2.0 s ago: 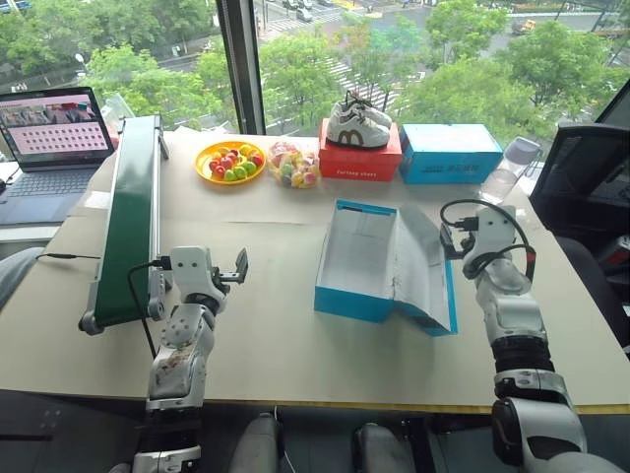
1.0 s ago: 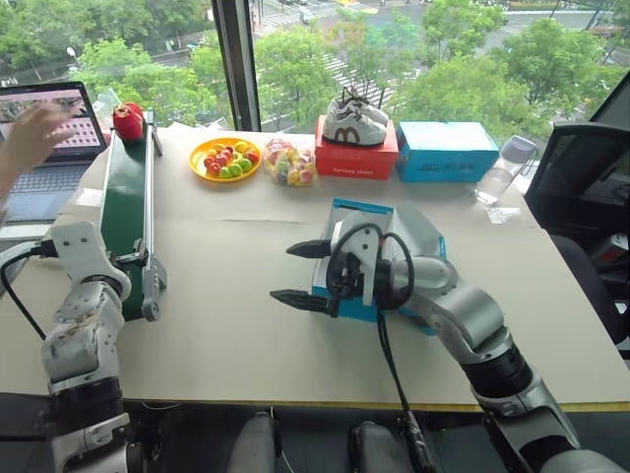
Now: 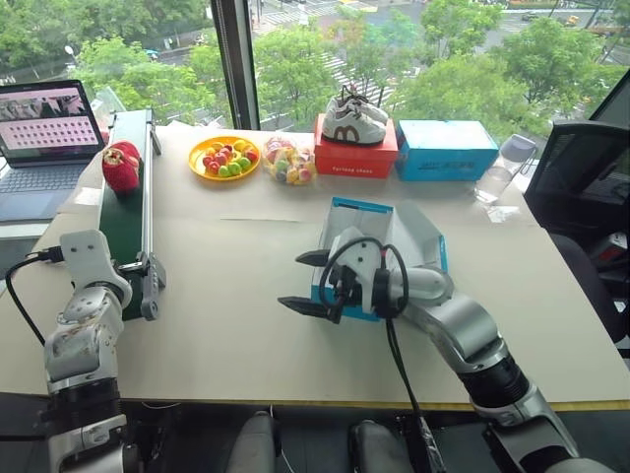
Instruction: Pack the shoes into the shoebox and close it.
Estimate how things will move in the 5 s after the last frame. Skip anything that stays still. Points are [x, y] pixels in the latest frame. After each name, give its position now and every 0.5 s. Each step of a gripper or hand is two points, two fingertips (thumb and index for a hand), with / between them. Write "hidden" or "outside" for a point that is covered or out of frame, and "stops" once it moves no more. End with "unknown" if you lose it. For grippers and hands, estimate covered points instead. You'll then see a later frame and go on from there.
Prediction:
red shoe with yellow laces: [121, 168] [120, 195] [121, 222] [148, 225] [256, 179] [297, 186] [301, 186] [306, 186] [309, 187] [375, 163] [361, 254]
left gripper: [91, 246]/[144, 252] [93, 247]/[144, 253] [95, 248]/[144, 254] [124, 237]/[169, 242] [229, 195]/[276, 197] [270, 196]/[315, 205] [274, 196]/[319, 207] [279, 197]/[323, 209] [282, 200]/[326, 214] [285, 235]/[322, 253] [276, 256]/[302, 295]
right gripper: [278, 300]/[294, 259] [279, 300]/[295, 259] [280, 300]/[297, 259] [283, 275]/[299, 242] [296, 181]/[305, 179] [304, 172]/[313, 177] [308, 172]/[316, 178] [313, 172]/[320, 180] [318, 177]/[325, 183] [385, 153]/[389, 162] [363, 246]/[370, 242]
human hand: outside outside outside [7, 184]/[32, 205] [2, 190]/[21, 212] [1, 195]/[19, 217] [1, 195]/[18, 217] [1, 196]/[18, 218] [1, 196]/[18, 218] [0, 200]/[14, 221] [0, 202]/[17, 225]

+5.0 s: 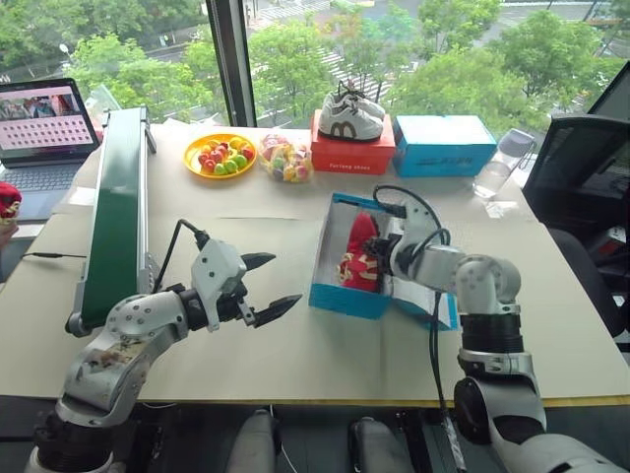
red shoe with yellow laces: [3, 202] [2, 203] [2, 199] [1, 195] [114, 106] [116, 130] [113, 154] [110, 181] [107, 212] [102, 241] [107, 245]
left gripper: [276, 256]/[302, 295] [276, 255]/[302, 295] [199, 250]/[238, 273] [102, 242]/[157, 246] [96, 247]/[149, 252] [91, 250]/[145, 253] [92, 253]/[147, 256] [93, 249]/[146, 252] [83, 242]/[136, 245] [79, 246]/[131, 247] [85, 251]/[120, 253]
right gripper: [363, 246]/[370, 242] [352, 253]/[361, 247] [327, 277]/[339, 243] [292, 290]/[310, 247] [279, 282]/[299, 244] [282, 276]/[303, 242] [290, 266]/[316, 237] [297, 264]/[323, 237] stops
human hand: [0, 202]/[17, 225] [0, 202]/[13, 224] [0, 199]/[14, 217] [1, 194]/[14, 209] [106, 90]/[124, 94] [7, 175]/[23, 187] [16, 205]/[27, 212] [18, 211]/[31, 218] [20, 212]/[33, 220] [24, 210]/[36, 218] [30, 211]/[42, 219]

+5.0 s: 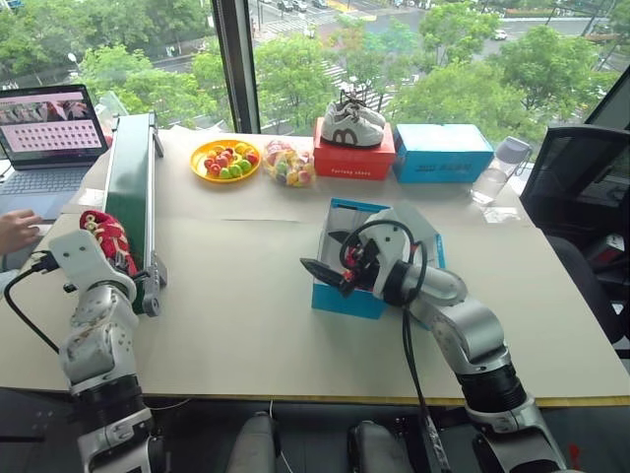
red shoe with yellow laces: [107, 245] [211, 220] [315, 195] [330, 192] [343, 191] [356, 189] [341, 240] [323, 244] [333, 236] stops
blue shoebox with hinged lid: [375, 261] [374, 260] [373, 259] [373, 259] [373, 259] [373, 259] [373, 259] [363, 254] [372, 254] [371, 254] [365, 253]
left gripper: [85, 251]/[120, 253] [190, 228]/[218, 230] [295, 204]/[315, 206] [296, 215]/[315, 219] [292, 231]/[310, 238] [287, 246]/[304, 256] [275, 260]/[292, 274] [275, 260]/[292, 274] [282, 257]/[298, 272] [286, 258]/[302, 273] [285, 260]/[302, 275]
right gripper: [299, 260]/[327, 234] [308, 215]/[325, 204] [317, 170]/[324, 174] [326, 172]/[334, 176] [341, 176]/[348, 177] [356, 180]/[362, 178] [340, 231]/[348, 226] [326, 237]/[335, 228] [334, 189]/[342, 185] [344, 204]/[350, 199] [327, 202]/[334, 195]
human hand: [30, 211]/[42, 219] [23, 212]/[35, 220] [16, 213]/[29, 222] [16, 215]/[32, 221] [19, 214]/[38, 220] [21, 214]/[44, 218] [21, 214]/[45, 218] [10, 223]/[34, 226] [15, 218]/[39, 220] [19, 216]/[43, 219] [14, 219]/[38, 222]

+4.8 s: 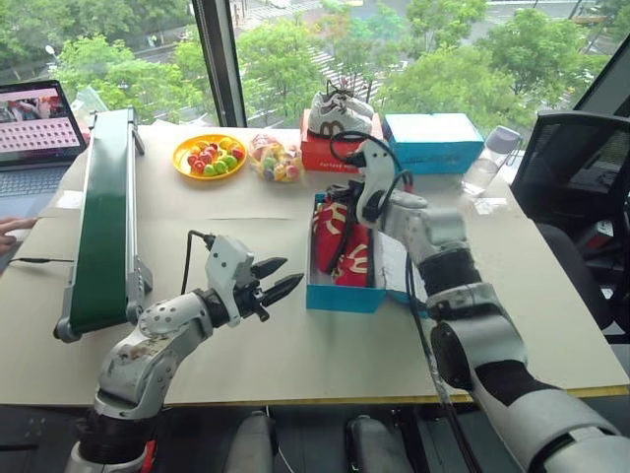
red shoe with yellow laces: [352, 256] [352, 256] [351, 257] [356, 257] [359, 256] [360, 256] [367, 256] [348, 254] hidden hidden hidden
red shoe with yellow laces: [330, 234] [331, 235] [328, 237] [334, 236] [338, 236] [341, 236] [345, 237] [322, 234] hidden hidden hidden
blue shoebox with hinged lid: [365, 253] [365, 253] [363, 253] [370, 254] [374, 254] [375, 254] [384, 254] [359, 236] [349, 242] [344, 246] [343, 249]
left gripper: [287, 259]/[304, 274] [282, 262]/[299, 277] [280, 263]/[297, 278] [282, 262]/[299, 277] [266, 264]/[281, 279] [257, 261]/[272, 277] [263, 257]/[277, 273] [265, 258]/[279, 274] [258, 258]/[273, 273] [256, 261]/[272, 276] [254, 264]/[271, 279]
right gripper: [326, 195]/[333, 189] [329, 212]/[336, 204] [324, 230]/[331, 224] [329, 215]/[336, 211] [367, 285]/[373, 281] [395, 328]/[401, 325] [421, 310]/[428, 304] [440, 189]/[448, 182] [352, 201]/[358, 198] [313, 201]/[320, 198] [291, 204]/[298, 199]
human hand: [14, 219]/[38, 221] [14, 219]/[38, 223] [5, 226]/[16, 229] [8, 223]/[18, 226] [9, 218]/[20, 221] [11, 216]/[23, 219] [20, 215]/[33, 218] outside [6, 224]/[17, 227] [4, 225]/[14, 228] [3, 226]/[12, 229]

